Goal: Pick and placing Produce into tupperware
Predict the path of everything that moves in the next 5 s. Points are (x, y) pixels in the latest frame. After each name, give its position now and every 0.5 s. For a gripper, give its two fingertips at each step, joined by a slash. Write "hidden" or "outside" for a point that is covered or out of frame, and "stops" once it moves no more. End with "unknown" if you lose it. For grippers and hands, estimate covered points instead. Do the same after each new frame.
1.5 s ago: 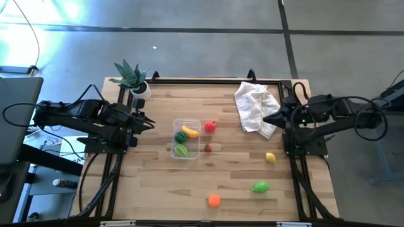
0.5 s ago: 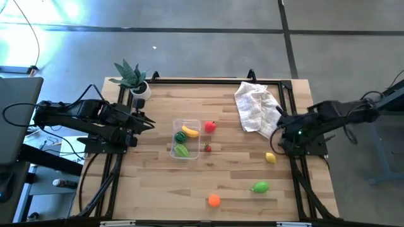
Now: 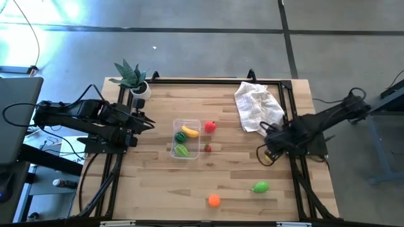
robot's right gripper: (274, 151)/(278, 147) (271, 152)/(276, 148) (272, 157)/(278, 154) (269, 160)/(275, 158) (265, 160)/(271, 157) (265, 161)/(271, 158) (263, 156)/(272, 154) (261, 150)/(270, 148) stops

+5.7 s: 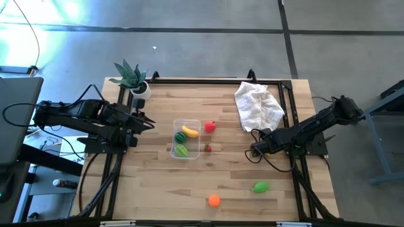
yellow lemon: (268, 152) hidden (223, 111) (191, 125) (191, 134) hidden hidden hidden hidden hidden hidden
robot's right gripper: (260, 150)/(267, 149) (246, 149)/(253, 146) (214, 114)/(218, 108) (189, 131)/(191, 123) (189, 146)/(190, 138) (190, 149)/(190, 142) (190, 150)/(190, 142) (190, 150)/(189, 143) (190, 148)/(189, 140) stops

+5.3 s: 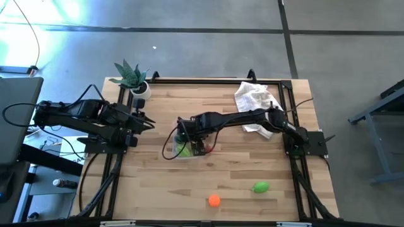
robot's right gripper: (193, 146)/(193, 136) (211, 146)/(212, 135) (214, 157)/(217, 147) (217, 154)/(221, 146) (214, 156)/(217, 147) (205, 155)/(208, 146) (204, 152)/(207, 144) stops

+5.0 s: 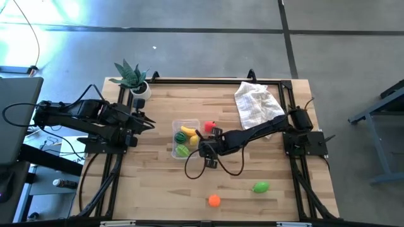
clear plastic container: (187, 139) (187, 139) (187, 139) (189, 139) (193, 140) (194, 140) (193, 141) (192, 141) (192, 141) (193, 141) (195, 140)
robot's right gripper: (205, 151)/(207, 145) (193, 144)/(194, 138) (189, 150)/(189, 144) (192, 154)/(192, 148) (197, 156)/(197, 150) stops

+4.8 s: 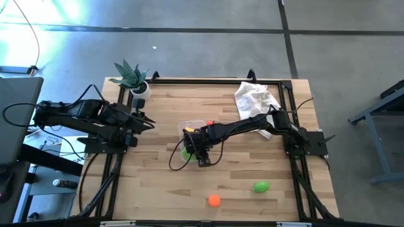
robot's right gripper: (197, 157)/(197, 150) (197, 155)/(196, 147) (195, 153)/(195, 145) (198, 143)/(198, 134) (218, 142)/(220, 133) (229, 158)/(232, 147) (248, 186)/(250, 175) (266, 185)/(267, 175) (265, 192)/(264, 182) stops

